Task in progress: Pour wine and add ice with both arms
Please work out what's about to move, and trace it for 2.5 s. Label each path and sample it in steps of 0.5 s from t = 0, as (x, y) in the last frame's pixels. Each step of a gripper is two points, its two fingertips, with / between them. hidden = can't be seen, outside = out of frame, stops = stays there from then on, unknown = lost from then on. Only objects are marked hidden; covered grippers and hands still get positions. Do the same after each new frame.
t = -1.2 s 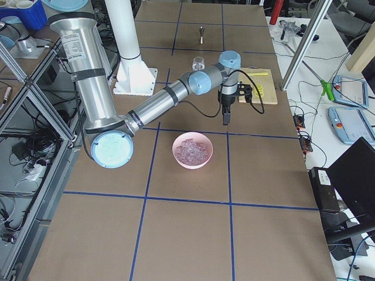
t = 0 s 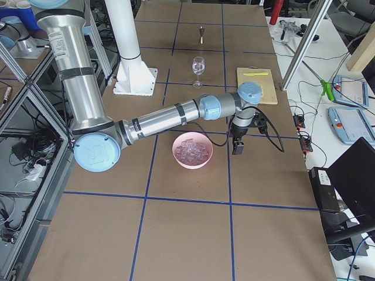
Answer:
robot's right gripper: (230, 138)/(234, 154) (229, 154)/(234, 171) (230, 157)/(235, 175) stops

